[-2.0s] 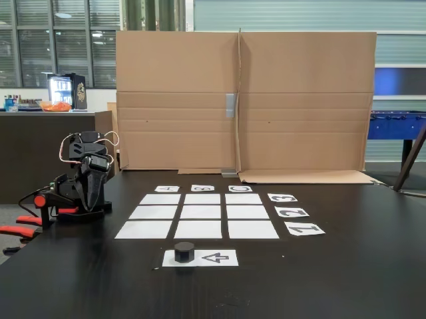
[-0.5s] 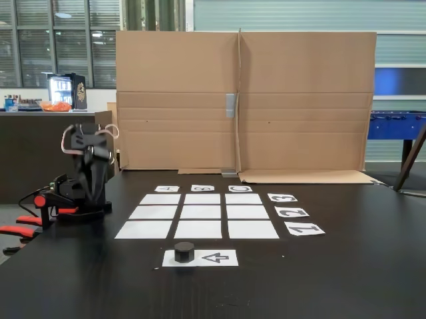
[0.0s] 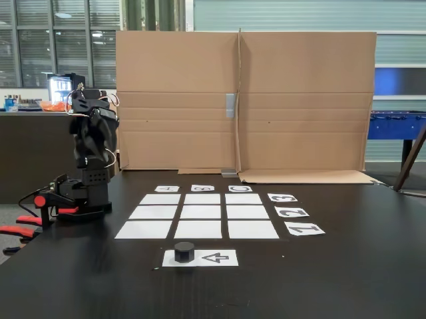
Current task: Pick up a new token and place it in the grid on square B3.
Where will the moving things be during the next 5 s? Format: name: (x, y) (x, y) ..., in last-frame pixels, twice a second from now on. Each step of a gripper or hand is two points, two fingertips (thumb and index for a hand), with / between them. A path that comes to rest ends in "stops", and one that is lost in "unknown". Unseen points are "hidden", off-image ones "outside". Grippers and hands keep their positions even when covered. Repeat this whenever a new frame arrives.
black octagonal token: (184, 252) (184, 252) (184, 252) (184, 252) (184, 252) (184, 252) (184, 252) (184, 252) (184, 252) (183, 250) (179, 243)
black robot gripper: (104, 161)/(114, 150) (109, 164)/(127, 144) (112, 179)/(137, 160) (121, 194)/(147, 181) (143, 199)/(173, 190) (160, 206)/(192, 199) (158, 219)/(189, 216) (158, 231)/(187, 231) (168, 241)/(199, 243) (171, 247)/(201, 251) (169, 246)/(189, 248)

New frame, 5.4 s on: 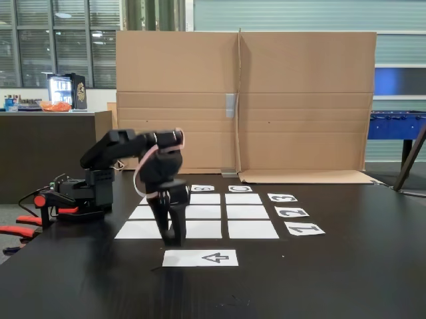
black octagonal token: (175, 237) (171, 191) (188, 173) (193, 173) (197, 174) (199, 178) (196, 184) (193, 190) (191, 194) stops
black robot gripper: (168, 244)/(179, 245) (165, 197)/(180, 196) (182, 177)/(198, 176) (187, 177)/(202, 176) (191, 178)/(205, 177) (192, 181)/(206, 180) (194, 182)/(212, 178) (195, 182)/(218, 176) (200, 178)/(228, 166) (211, 166)/(243, 144) (192, 152)/(225, 121)

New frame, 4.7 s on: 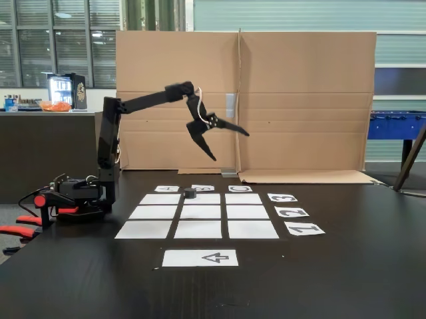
black robot gripper: (216, 161)/(249, 136) (177, 146)/(208, 111) (115, 137)/(124, 129) (98, 152)/(101, 151) (94, 173)/(97, 172) (91, 195)/(94, 194) (91, 209)/(94, 209) stops

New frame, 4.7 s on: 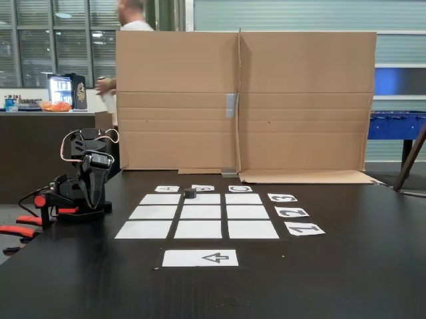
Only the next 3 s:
white bottle: (109, 98) hidden hidden hidden hidden hidden (29, 98)
human hand: (100, 80)/(96, 83) outside (26, 87)/(21, 92) outside outside outside outside

